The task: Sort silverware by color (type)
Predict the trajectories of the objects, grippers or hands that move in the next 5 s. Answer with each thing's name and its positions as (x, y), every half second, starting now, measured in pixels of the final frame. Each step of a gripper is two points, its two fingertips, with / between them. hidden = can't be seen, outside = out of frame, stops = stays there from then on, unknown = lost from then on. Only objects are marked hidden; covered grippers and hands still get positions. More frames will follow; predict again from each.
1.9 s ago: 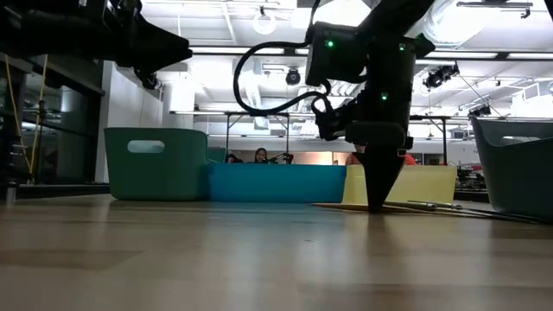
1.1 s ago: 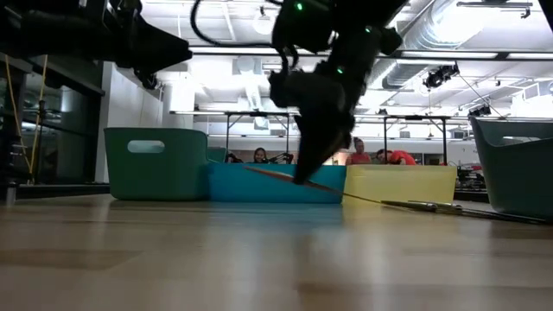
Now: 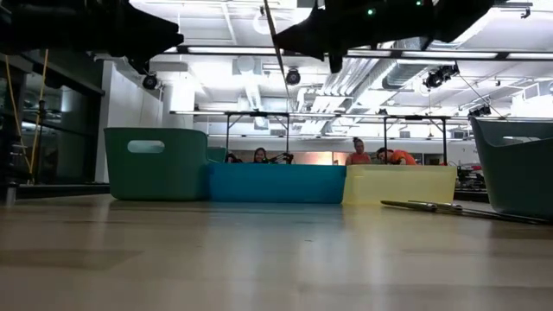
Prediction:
gold knife: (279, 57) (279, 58) (305, 85) (367, 144) (386, 168) hidden hidden hidden hidden hidden hidden
robot's left gripper: (182, 36)/(178, 28) (182, 44)/(178, 36) (181, 51)/(177, 44) (182, 59)/(178, 52) (183, 58)/(179, 52) (183, 59)/(180, 52) (183, 60)/(180, 53) (182, 48)/(179, 41) (182, 50)/(179, 43) (169, 35)/(158, 23) outside
robot's right gripper: (275, 41)/(275, 42) (275, 44)/(275, 44) (296, 73)/(297, 73) (355, 137)/(355, 137) (376, 169)/(377, 169) (372, 168)/(377, 169) (339, 148)/(343, 150) (314, 38)/(314, 45) (302, 43)/(303, 49) (302, 44)/(303, 50) (302, 49)/(303, 55)

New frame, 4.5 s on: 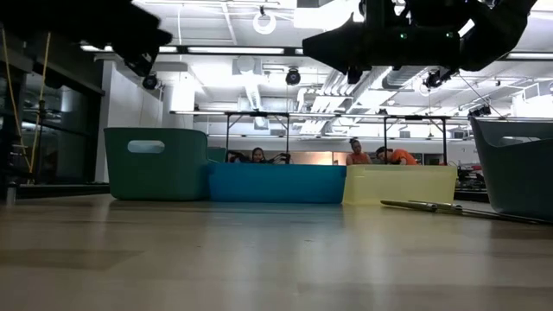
gold knife: hidden hidden hidden hidden hidden hidden hidden hidden hidden (4, 220) (40, 165)
robot's left gripper: (169, 35)/(158, 23) outside outside outside outside outside outside outside outside outside outside
robot's right gripper: (302, 44)/(303, 50) (302, 49)/(303, 55) (302, 50)/(303, 56) (302, 50)/(303, 56) (302, 51)/(303, 56) (303, 59)/(303, 64) stops

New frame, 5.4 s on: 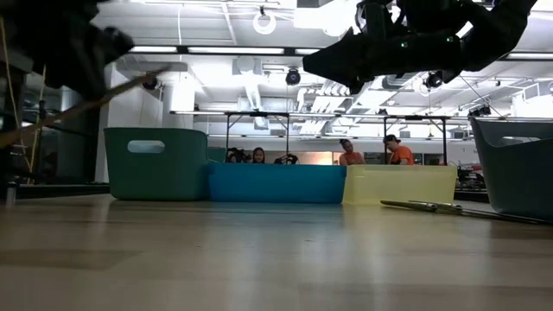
gold knife: (76, 110) (181, 26) (191, 36) (213, 52) (227, 62) (236, 67) (252, 72) (300, 75) (348, 78) (370, 127) hidden
robot's left gripper: (103, 100)/(102, 100) outside (190, 15)/(190, 15) (213, 32)/(213, 32) (239, 46)/(239, 46) (241, 49)/(241, 48) (237, 54)/(237, 48) (192, 36)/(191, 25) (191, 39)/(190, 29) (192, 40)/(191, 30) (192, 43)/(192, 34)
robot's right gripper: (303, 61)/(303, 66) (303, 58)/(303, 63) (302, 47)/(303, 53) (268, 59)/(269, 65) (222, 75)/(229, 84) (225, 80)/(226, 82) (235, 83)/(236, 83) (323, 88)/(323, 89) (338, 88)/(339, 89) (367, 130)/(368, 130) (375, 191)/(376, 191)

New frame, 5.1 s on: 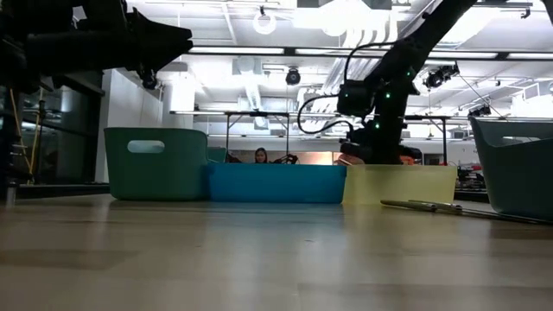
robot's left gripper: (192, 43)/(192, 34) (193, 47)/(192, 38) (193, 50)/(193, 42) (194, 48)/(192, 40) (195, 51)/(192, 42) (195, 53)/(193, 45) (195, 53)/(193, 45) (196, 43)/(189, 31) (49, 53)/outside outside outside
robot's right gripper: (375, 193)/(376, 193) (373, 192)/(377, 191) (352, 123)/(355, 124) (337, 38)/(337, 43) (336, 60)/(336, 64) (336, 58)/(336, 62) stops

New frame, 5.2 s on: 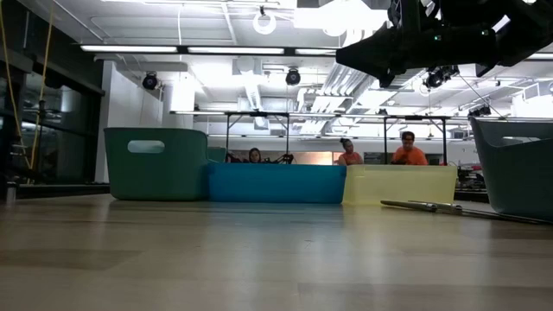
robot's left gripper: outside outside outside outside (7, 198)/(6, 198) (35, 174)/(35, 174) outside outside outside outside outside

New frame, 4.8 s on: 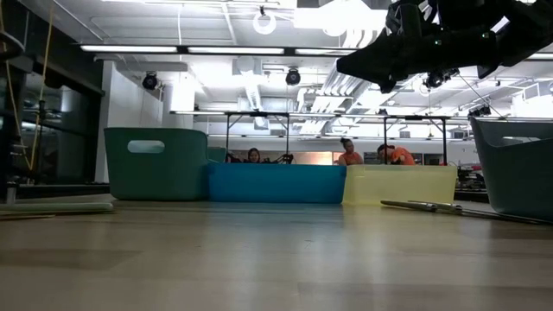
gold utensil: (13, 218) (12, 219) (64, 128) (116, 37) (156, 23) (194, 27) (226, 33) (234, 45) (234, 46) (236, 45) (243, 49)
robot's left gripper: outside outside outside (4, 83)/(0, 82) (218, 39)/(218, 39) (222, 64)/(222, 64) (233, 77)/(233, 77) (244, 91)/(244, 90) (235, 92)/(235, 91) (245, 90)/(245, 90) (254, 90)/(254, 90)
robot's right gripper: (336, 64)/(336, 68) (336, 64)/(336, 67) (336, 64)/(336, 67) (336, 64)/(336, 67) (336, 56)/(336, 60) (322, 52)/(323, 56) (276, 52)/(280, 62) (238, 53)/(242, 68) (249, 58)/(254, 71) (242, 39)/(247, 54) (242, 45)/(247, 61)

